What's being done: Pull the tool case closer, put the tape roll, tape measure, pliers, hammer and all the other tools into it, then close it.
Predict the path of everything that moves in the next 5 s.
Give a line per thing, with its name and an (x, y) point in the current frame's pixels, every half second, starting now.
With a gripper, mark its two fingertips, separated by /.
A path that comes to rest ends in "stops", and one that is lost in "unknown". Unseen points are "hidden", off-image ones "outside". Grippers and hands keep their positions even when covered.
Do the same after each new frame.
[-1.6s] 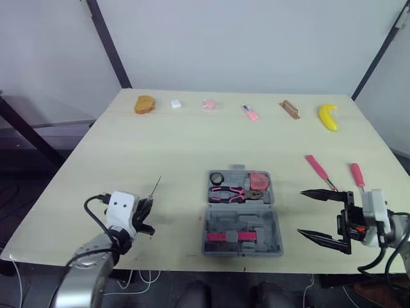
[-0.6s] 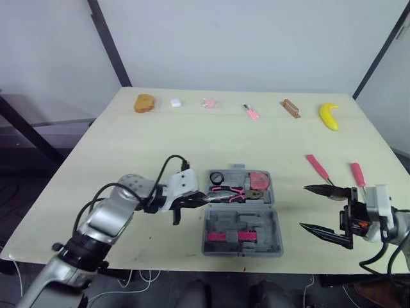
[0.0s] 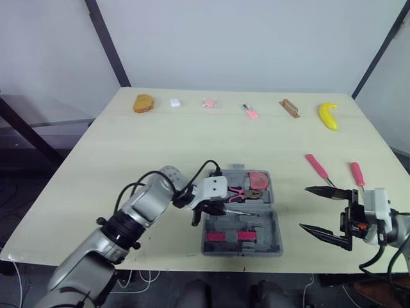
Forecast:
left gripper: (225, 207)/(227, 214) (226, 210)/(228, 217) (228, 214)/(230, 220) (231, 213)/(233, 218) (234, 205)/(236, 208) (235, 208)/(237, 211) (220, 205)/(223, 208) (194, 195)/(198, 199) (168, 185)/(174, 190) (121, 210)/(144, 219) (130, 201)/(152, 212)
right gripper: (304, 189)/(299, 225) (305, 189)/(299, 224) (305, 189)/(299, 224) (306, 189)/(298, 223) (305, 187)/(297, 222) (304, 187)/(296, 221) (317, 191)/(306, 220) (338, 197)/(322, 219) (359, 204)/(338, 218) (398, 228)/(369, 233) (400, 223)/(371, 227)

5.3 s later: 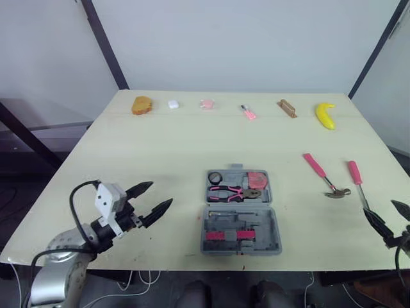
pink-handled hammer: (325, 178) (324, 176) (322, 175) (322, 175) (325, 174) (309, 186) (279, 205) (259, 218) (243, 219) (236, 224) (235, 225)
left gripper: (154, 182)/(173, 198) (183, 176)/(195, 202) (212, 171)/(217, 207) (215, 167)/(221, 203) (215, 167)/(221, 202) (206, 173)/(211, 208) (191, 187)/(191, 223) (176, 199)/(171, 238) stops
right gripper: (391, 200)/(363, 208) (365, 189)/(342, 196) (338, 178)/(321, 184) (331, 181)/(320, 183) (331, 179)/(325, 182) (317, 188)/(314, 193) (292, 204)/(291, 210) (269, 213)/(270, 219) (252, 214)/(252, 220) (243, 219)/(243, 225) (240, 220)/(240, 225)

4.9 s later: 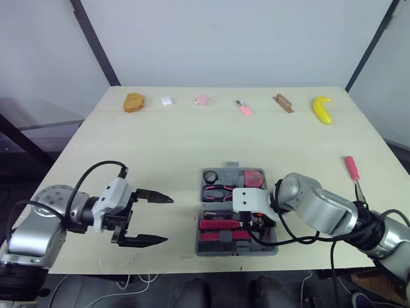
left gripper: (174, 201)/(168, 239) (179, 197)/(173, 235) (184, 196)/(178, 234) (176, 196)/(175, 230) (160, 197)/(166, 224) (143, 198)/(158, 218) (114, 212)/(135, 225) (129, 201)/(147, 217) (170, 176)/(183, 201) (191, 167)/(201, 199) (198, 160)/(207, 193)
right gripper: (242, 221)/(242, 227) (229, 214)/(231, 218) (229, 217)/(230, 220) (260, 216)/(257, 219) (313, 212)/(302, 216) (365, 209)/(348, 212) (409, 228)/(394, 234) (408, 205)/(381, 209) (368, 172)/(348, 172) (360, 170)/(340, 171) (355, 173)/(333, 174)

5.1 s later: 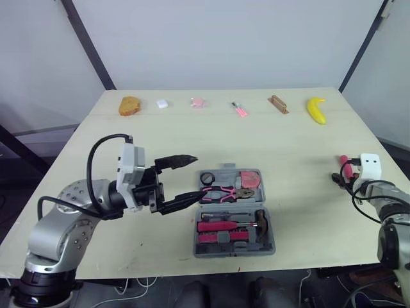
pink-handled screwdriver: (350, 177) (345, 176) (334, 187) (323, 197) (321, 204) (321, 211) (319, 212) (313, 211) (285, 212) (245, 230) (241, 236)
left gripper: (199, 158)/(208, 192) (199, 159)/(208, 193) (202, 162)/(208, 198) (205, 165)/(209, 202) (206, 167)/(209, 205) (207, 170)/(210, 208) (207, 169)/(210, 207) (205, 170)/(207, 208) (194, 182)/(191, 221) (176, 203)/(168, 244) (173, 208)/(163, 251)
right gripper: (354, 173)/(332, 175) (347, 174)/(341, 176) (336, 186)/(331, 188) (326, 198)/(320, 200) (327, 203)/(316, 207) (330, 206)/(312, 213) (323, 204)/(309, 209) (311, 205)/(305, 210) (283, 207)/(279, 215) (245, 226)/(244, 234) (240, 232)/(240, 240)

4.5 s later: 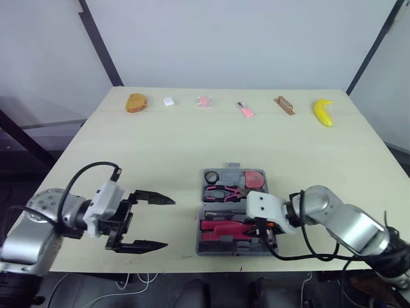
pink-handled screwdriver: (245, 230) (241, 236) (236, 242) (233, 246) stops
left gripper: (176, 203)/(168, 244) (173, 208)/(163, 251) (169, 214)/(157, 257) (166, 216)/(155, 259) (168, 205)/(162, 242) (170, 193)/(170, 224) (173, 186)/(177, 213) (177, 189)/(183, 213) (192, 203)/(193, 207) (204, 204)/(204, 206) (206, 204)/(206, 206)
right gripper: (245, 226)/(244, 234) (240, 232)/(240, 240) (236, 239)/(235, 246) (234, 242)/(233, 248) (243, 228)/(243, 233) (252, 214)/(252, 218) (261, 206)/(261, 209) (271, 205)/(271, 207) (269, 207)/(269, 209) (263, 205)/(264, 207) (265, 205)/(265, 207)

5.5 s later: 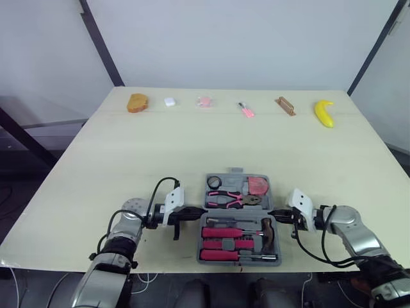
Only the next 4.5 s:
thin clear tester screwdriver: (231, 221) (229, 224) (229, 224) (229, 224) (229, 224) (227, 225) (226, 225) (225, 226) hidden hidden
pink-handled hammer: (238, 233) (236, 237) (236, 237) (236, 237) (236, 237) (234, 237) (233, 238) (231, 238) hidden hidden
pink-handled screwdriver: (236, 256) (234, 261) (234, 261) (234, 261) (234, 261) (233, 261) (232, 262) (231, 262) hidden hidden
grey tool case: (239, 221) (236, 224) (236, 224) (236, 224) (236, 224) (235, 224) (234, 224) (233, 224) (234, 233) (235, 243)
black tape roll: (214, 182) (211, 185) (211, 185) (211, 185) (211, 185) (209, 185) (207, 184) (205, 183) hidden hidden
pink and black pliers: (234, 200) (231, 203) (231, 203) (231, 203) (231, 203) (230, 203) (228, 203) (226, 203) hidden hidden
left gripper: (208, 210)/(208, 212) (206, 214)/(206, 216) (205, 214)/(205, 216) (205, 215)/(205, 217) (193, 218)/(193, 220) (201, 228)/(202, 231) (209, 239)/(210, 242) (218, 250)/(218, 253) (190, 231)/(195, 242) (162, 212)/(171, 232)
right gripper: (267, 212)/(268, 214) (266, 216)/(266, 218) (265, 215)/(266, 217) (265, 214)/(265, 216) (286, 190)/(277, 205) (274, 188)/(268, 199) (262, 185)/(258, 192) (249, 183)/(249, 185) (271, 196)/(268, 207) (292, 210)/(288, 229)

